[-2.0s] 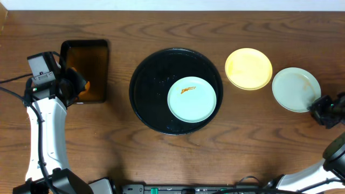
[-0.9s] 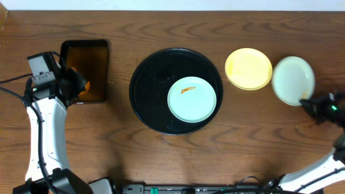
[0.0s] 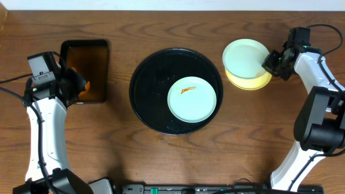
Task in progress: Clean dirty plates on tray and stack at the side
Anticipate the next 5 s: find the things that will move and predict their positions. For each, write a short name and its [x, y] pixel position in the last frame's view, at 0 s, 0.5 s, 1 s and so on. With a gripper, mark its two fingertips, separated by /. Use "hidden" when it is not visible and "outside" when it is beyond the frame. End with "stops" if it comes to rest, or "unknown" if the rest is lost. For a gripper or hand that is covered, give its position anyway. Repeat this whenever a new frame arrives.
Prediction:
pale green plate: [246, 59] [249, 68] stops
pale green plate: [192, 100] [192, 100] [192, 100] [192, 100] [192, 100] [192, 100] [191, 99] [184, 91] [168, 96] [166, 103] [168, 98]
orange and green sponge: [79, 82] [79, 82] [79, 82] [79, 82] [79, 82] [79, 82] [79, 82] [79, 82] [95, 78] [123, 77] [135, 82]
robot's left gripper: [78, 84]/[79, 83] [78, 84]/[79, 83] [78, 84]/[79, 83] [78, 84]/[79, 83] [78, 85]/[79, 84] [78, 85]/[79, 84] [78, 85]/[79, 84] [78, 85]/[79, 84] [93, 79]/[94, 79] [125, 78]/[126, 78] [134, 84]/[135, 84]
robot's right gripper: [267, 69]/[267, 69] [263, 74]/[268, 78] [237, 63]/[245, 66] [202, 89]/[213, 91] [192, 108]/[206, 114] [194, 114]/[207, 121] [192, 111]/[205, 120] [191, 110]/[200, 114] [190, 102]/[190, 102] [191, 100]/[192, 100] [190, 95]/[191, 95]

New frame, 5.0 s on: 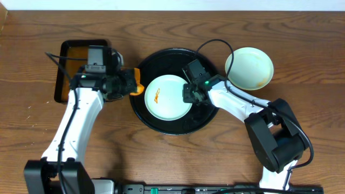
orange and green sponge: [135, 82] [153, 78] [171, 83] [159, 89] [163, 86] [167, 84] hidden [156, 89] [157, 94] hidden [124, 82]
robot's left gripper: [134, 84]/[135, 84] [151, 79]/[152, 79] [170, 86]/[171, 85] [153, 91]/[154, 91] [154, 79]/[155, 78] [165, 87]/[166, 86] [145, 89]/[146, 89] [161, 94]/[162, 94] [147, 97]/[148, 97] [135, 79]/[136, 78] [123, 81]/[124, 81]
robot's right gripper: [190, 95]/[191, 95] [192, 90]/[192, 90] [192, 90]/[192, 90] [192, 90]/[192, 90] [192, 90]/[192, 90] [193, 90]/[193, 90] [193, 90]/[193, 90] [193, 90]/[193, 90] [191, 90]/[191, 90] [190, 91]/[194, 91] [191, 89]/[195, 89]

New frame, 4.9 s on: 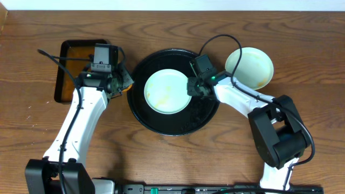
pale green plate: [168, 92] [167, 90] [167, 88] [163, 85] [164, 74] [171, 72] [175, 71] stops
robot's right gripper: [191, 88]/[197, 89] [189, 89]/[189, 89] [188, 88]/[188, 88] [181, 84]/[181, 84] [182, 85]/[182, 85] [181, 86]/[181, 86] [180, 81]/[180, 81] [178, 66]/[179, 66] [189, 77]/[197, 78] [188, 74]/[206, 77] [191, 81]/[201, 84]

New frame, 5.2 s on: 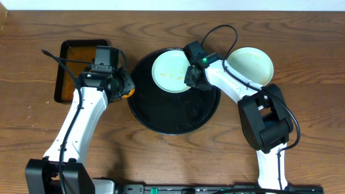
pale green plate: [175, 71] [170, 78] [183, 70] [187, 64] [243, 53] [256, 59] [251, 66] [250, 68] stops
orange and green sponge: [126, 87] [126, 87] [126, 87] [126, 87] [126, 87] [124, 83] [115, 65] [97, 71] [80, 84] [79, 85] hidden
robot's left gripper: [123, 87]/[124, 87] [123, 87]/[124, 87] [123, 87]/[124, 87] [123, 87]/[124, 87] [123, 87]/[124, 87] [123, 87]/[124, 86] [121, 77]/[122, 77] [87, 62]/[88, 61] [74, 76]/[88, 64] [76, 78]/[93, 64] [79, 85]/[97, 70]
robot's right gripper: [193, 83]/[198, 84] [192, 84]/[192, 84] [203, 78]/[203, 78] [210, 72]/[210, 72] [265, 65]/[265, 65] [272, 71]/[275, 75] [239, 69]/[254, 79] [201, 75]/[218, 79] [189, 82]/[209, 83] [209, 90]/[233, 88] [215, 106]/[246, 98]

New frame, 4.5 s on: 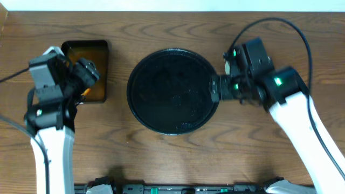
robot's left gripper: [76, 78]/[93, 64] [79, 85]/[97, 70] stops
robot's right gripper: [209, 90]/[233, 88] [215, 106]/[246, 98] [217, 110]/[248, 102] [218, 111]/[249, 104] [243, 111]/[273, 109] [247, 112]/[276, 110] [257, 107]/[285, 109] [268, 106]/[295, 113] [265, 108]/[297, 112] stops

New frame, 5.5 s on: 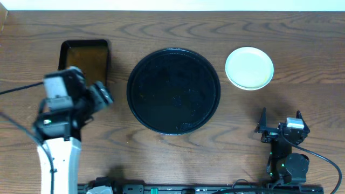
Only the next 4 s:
robot's left gripper: [89, 102]/[110, 91] [108, 117]/[128, 115] [108, 119]/[128, 118] [102, 115]/[124, 113] [101, 111]/[124, 111] stops

